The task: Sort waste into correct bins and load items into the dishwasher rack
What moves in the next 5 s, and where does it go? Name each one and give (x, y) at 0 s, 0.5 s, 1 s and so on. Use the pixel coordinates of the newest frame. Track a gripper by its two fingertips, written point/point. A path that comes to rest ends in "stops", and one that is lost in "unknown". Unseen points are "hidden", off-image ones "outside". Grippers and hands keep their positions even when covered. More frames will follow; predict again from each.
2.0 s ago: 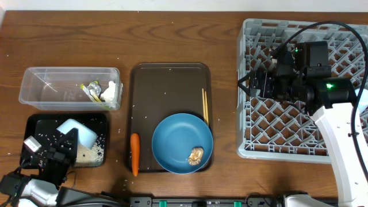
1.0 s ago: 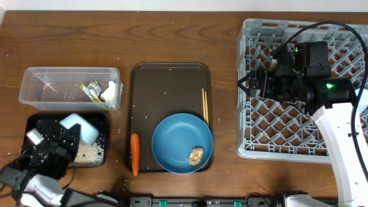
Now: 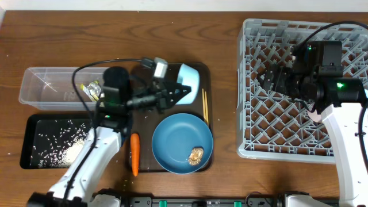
light blue small bowl: (187, 84) (200, 82) (202, 81) (235, 59) (251, 77) (267, 95) (273, 101) (277, 98) (275, 99) (266, 104) (260, 108)
left gripper: (191, 88)/(190, 92) (204, 87)/(202, 91) (207, 85)/(206, 89) (238, 63)/(237, 67) (254, 76)/(253, 80) (271, 90)/(269, 94) (278, 94)/(277, 98) (279, 91)/(278, 95) (278, 92)/(277, 96) (270, 87)/(268, 94) (238, 86)/(237, 97)
right gripper: (267, 68)/(263, 87) (269, 67)/(266, 88) (267, 68)/(265, 89) (305, 64)/(298, 80) (309, 66)/(302, 82) (313, 68)/(306, 84) (315, 69)/(308, 85) (316, 70)/(308, 86) (316, 70)/(308, 86) (316, 70)/(308, 86) (313, 70)/(306, 86)

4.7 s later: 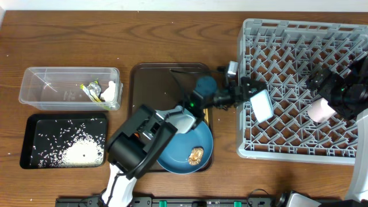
light blue small bowl: (262, 106) (258, 109) stops
dark blue plate: (182, 143) (182, 143) (182, 143) (182, 143) (181, 143) (177, 141) (172, 139) (170, 131) (171, 121) (169, 116) (165, 111)
left gripper: (266, 83)/(263, 92) (220, 87)/(220, 100) (177, 103)/(178, 121) (182, 129)/(177, 145) (203, 150)/(196, 163) (200, 152)/(199, 163) (197, 153)/(201, 163) (193, 146)/(201, 154) (194, 135)/(202, 141) (193, 129)/(202, 135) (190, 126)/(200, 132)
right gripper: (316, 70)/(308, 86) (311, 70)/(305, 87) (287, 70)/(284, 90) (263, 70)/(260, 92) (262, 68)/(259, 89) (263, 67)/(260, 89) stops

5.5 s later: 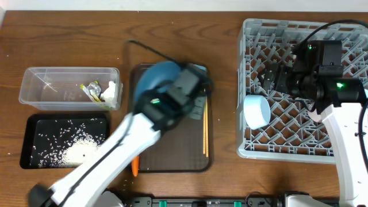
dark blue plate: (164, 87) (97, 111) (70, 121) (68, 112) (85, 76) (150, 42) (236, 33) (278, 41) (289, 48) (293, 48) (284, 49)
brown food scrap: hidden (75, 135) (71, 138) (65, 140) (65, 148) (65, 152) stops
left gripper: (190, 109)/(198, 116) (114, 103)/(117, 110) (78, 105)/(78, 113) (70, 106)/(71, 112) (94, 81)/(93, 87) (156, 46)/(155, 51) (240, 31)/(239, 36) (284, 39)/(283, 43) (295, 44)/(294, 48) (300, 45)/(298, 49) (290, 37)/(287, 43)
right gripper: (267, 66)/(264, 87) (267, 66)/(264, 87) (267, 66)/(264, 87) (271, 65)/(267, 86) (284, 62)/(279, 82) (305, 63)/(298, 81) (325, 69)/(316, 84) (333, 74)/(323, 88) (331, 77)/(322, 91) (331, 81)/(321, 94) (331, 82)/(321, 95)

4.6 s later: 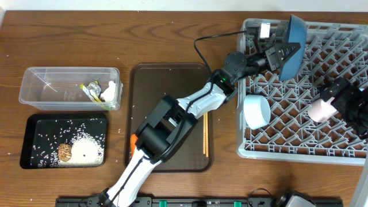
dark blue plate: (293, 48) (281, 49) (271, 55) (262, 61) stops
orange carrot: (135, 154) hidden hidden (135, 154) (135, 154) (135, 154) (135, 154) (137, 154) (124, 151) (93, 146) (81, 148)
left gripper: (300, 44)/(299, 49) (287, 35)/(285, 42) (270, 31)/(268, 38) (252, 28)/(251, 36) (202, 27)/(213, 39) (167, 60)/(167, 82) (132, 128)/(152, 128) (129, 152)/(145, 150) (117, 149)/(129, 145) (88, 148)/(98, 139) (78, 151)/(90, 140)
right gripper: (331, 82)/(321, 95) (331, 82)/(321, 95) (331, 82)/(321, 95) (331, 82)/(321, 95) (313, 78)/(305, 95) (246, 82)/(246, 102) (229, 80)/(228, 102) (231, 76)/(229, 98) stops

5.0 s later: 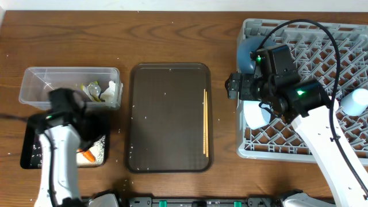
wooden chopstick: (205, 121) (205, 121) (202, 122) (198, 122) (198, 120) (216, 93) (311, 79) (293, 97) (297, 99) stops
left gripper: (78, 151)/(90, 140) (120, 141)/(137, 133) (127, 133)/(142, 125) (109, 125)/(120, 117) stops
right gripper: (231, 75)/(229, 98) (224, 80)/(224, 101) (211, 97)/(215, 109) (194, 121)/(204, 121) (195, 118)/(201, 118) (213, 95)/(219, 94) (308, 79)/(313, 80) (290, 85)/(297, 84) (212, 95)/(221, 95) (199, 117)/(211, 117) (200, 120)/(206, 120)

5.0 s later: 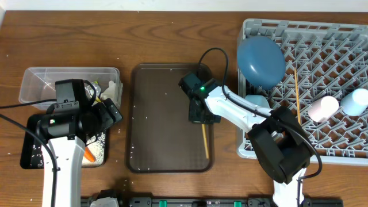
wooden chopstick: (204, 126) (201, 103) (283, 84) (304, 81) (296, 89) (296, 93) stops
left gripper: (109, 125)/(120, 117) (109, 125)/(120, 117) (109, 125)/(120, 117) (109, 125)/(120, 117) (109, 125)/(120, 117) (109, 125)/(120, 117) (109, 125)/(120, 117) (109, 125)/(120, 117) (109, 125)/(120, 117) (109, 130)/(120, 121) (108, 138)/(120, 128)
right gripper: (200, 120)/(206, 120) (198, 103)/(204, 102) (280, 81)/(286, 82) (302, 73)/(307, 74) (279, 81)/(283, 94) (272, 95)/(291, 103) (271, 106)/(304, 101) (262, 114)/(296, 106) (254, 123)/(289, 110) (250, 126)/(286, 112) (250, 126)/(286, 112)

